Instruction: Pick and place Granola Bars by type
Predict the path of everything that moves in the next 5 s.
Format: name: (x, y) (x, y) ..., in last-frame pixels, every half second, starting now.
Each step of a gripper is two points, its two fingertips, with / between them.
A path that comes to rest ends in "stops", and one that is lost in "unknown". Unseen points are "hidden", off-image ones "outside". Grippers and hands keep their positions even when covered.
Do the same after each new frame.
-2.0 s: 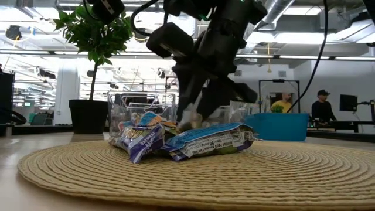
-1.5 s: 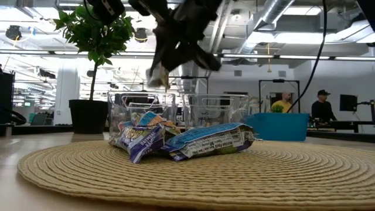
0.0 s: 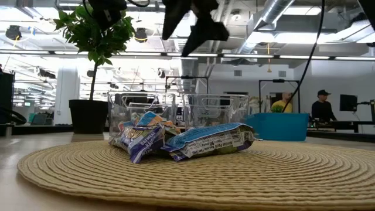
small orange and blue snack packet: (152, 121) (152, 121) (152, 121) (152, 121) (153, 121) (163, 91) (195, 79) (210, 116) (214, 127) stops
robot's left gripper: (125, 7)/(125, 6) (124, 8)/(124, 7) (122, 7)/(121, 6) (122, 7)/(121, 6) (122, 7)/(121, 6) (123, 7)/(122, 6) (135, 14)/(135, 13) (142, 12)/(142, 11) (140, 7)/(140, 6) (128, 5)/(127, 4) (126, 6)/(126, 5)
robot's right gripper: (167, 42)/(183, 57) (161, 94)/(188, 106) (135, 94)/(161, 107) (130, 112)/(149, 121) (145, 125)/(151, 127) (144, 81)/(144, 81) (196, 78)/(196, 78) (211, 85)/(214, 85) (180, 70)/(191, 74) (164, 67)/(186, 76) (153, 94)/(183, 103)

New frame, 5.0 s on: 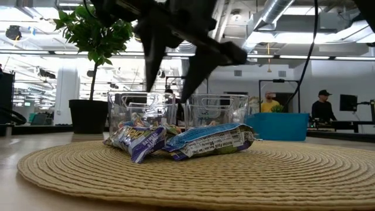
small orange and blue snack packet: (170, 131) (170, 131) (172, 132) (168, 129) (166, 100) (198, 82) (204, 104) (202, 128) stops
blue granola bar with nutrition label: (209, 141) (209, 141) (212, 141) (206, 141) (202, 141) stops
purple Chewy granola bar: (137, 142) (137, 142) (140, 142) (134, 141) (130, 141) stops
round woven placemat: (209, 171) (209, 171) (212, 171) (206, 170) (201, 170) stops
robot's left gripper: (126, 6)/(126, 5) (126, 7)/(125, 6) (126, 8)/(125, 7) (126, 8)/(125, 7) (126, 8)/(125, 7) (128, 8)/(128, 7) (133, 7)/(132, 6) (133, 8)/(133, 7) (139, 5)/(138, 4) (151, 24)/(151, 23) (150, 37)/(150, 36)
robot's right gripper: (153, 94)/(183, 103) (154, 127)/(183, 134) (161, 134)/(186, 139) (169, 135)/(171, 135) (160, 104)/(162, 105) (203, 77)/(204, 77) (211, 84)/(214, 83) (199, 65)/(206, 65) (235, 40)/(236, 51) (292, 60)/(275, 71) (279, 114)/(253, 112)

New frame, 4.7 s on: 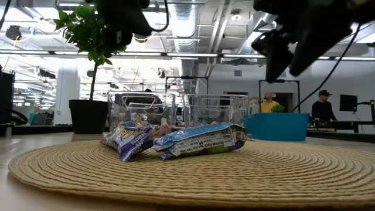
blue granola bar with nutrition label: (202, 141) (202, 141) (204, 139) (203, 132) (205, 78) (239, 65) (271, 95) hidden hidden hidden hidden
robot's left gripper: (150, 34)/(150, 33) (150, 35)/(150, 34) (153, 30)/(153, 29) (153, 29)/(154, 28) (155, 27)/(156, 26) (163, 19)/(163, 17) (166, 15)/(166, 14) (165, 15)/(166, 14) (167, 18)/(167, 17) (162, 40)/(162, 39) (186, 89)/(190, 85)
robot's right gripper: (292, 75)/(270, 82) (263, 130)/(239, 126) (246, 129)/(224, 126) (232, 149)/(222, 146) (205, 73)/(204, 74) (244, 65)/(245, 65) (274, 95)/(276, 95) (265, 95)/(272, 95) (240, 62)/(249, 70) (230, 69)/(241, 77) (250, 37)/(255, 47)

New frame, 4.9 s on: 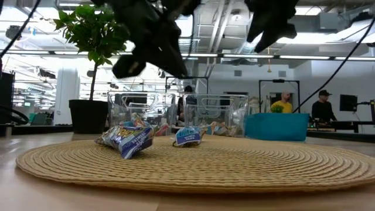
blue and purple oatmeal raisin bar: (189, 137) (189, 137) (189, 137) (201, 103) (213, 70) (216, 37) (219, 3) hidden hidden hidden hidden
robot's left gripper: (182, 77)/(184, 75) (176, 116)/(192, 107) (177, 138)/(196, 130) (187, 136)/(188, 135) (211, 74)/(212, 73) (217, 7)/(218, 6) outside outside outside outside outside
robot's right gripper: (248, 44)/(255, 53) (252, 27)/(256, 36) (253, 28)/(255, 36) (253, 29)/(255, 36) (257, 40)/(260, 46) outside/(231, 9) outside/(220, 6) (225, 1)/(229, 19) outside outside outside

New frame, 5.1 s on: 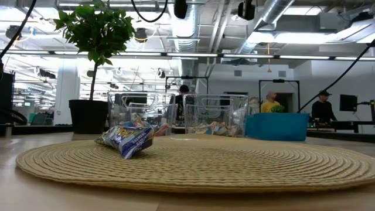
blue and purple oatmeal raisin bar: hidden (269, 49) (275, 65) hidden hidden hidden hidden hidden hidden hidden hidden
purple Chewy granola bar: (127, 140) (127, 140) (127, 140) (127, 140) (127, 140) (127, 140) (127, 140) (129, 139) (149, 125) (198, 63) (221, 15)
robot's left gripper: outside (222, 1)/outside outside (220, 4)/outside (119, 45)/(107, 26) (120, 97)/(99, 91) (126, 130)/(105, 132) (127, 144)/(104, 148) (148, 123)/(145, 123) (221, 57)/(221, 57) (222, 17)/(222, 17)
robot's right gripper: outside (251, 47)/(252, 49) (266, 66)/(268, 67) (259, 62)/(265, 65) (254, 35)/(257, 44) (252, 7)/(252, 24) outside outside outside (262, 4)/(263, 18) outside/(259, 11)

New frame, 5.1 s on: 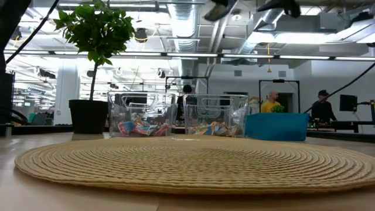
purple Chewy granola bar: (221, 7) (221, 0) (228, 5) (240, 15) hidden hidden hidden hidden hidden hidden hidden
robot's left gripper: (224, 7)/(224, 7) outside outside outside outside outside outside outside (222, 0)/outside (221, 0)/outside outside
robot's right gripper: outside/(257, 10) outside outside (234, 5)/(235, 8) (262, 46)/(263, 47) (269, 51)/(273, 53) (264, 41)/(269, 47) (289, 21)/(286, 37) (296, 18)/(289, 37) (304, 21)/(293, 40) (308, 24)/(295, 41)

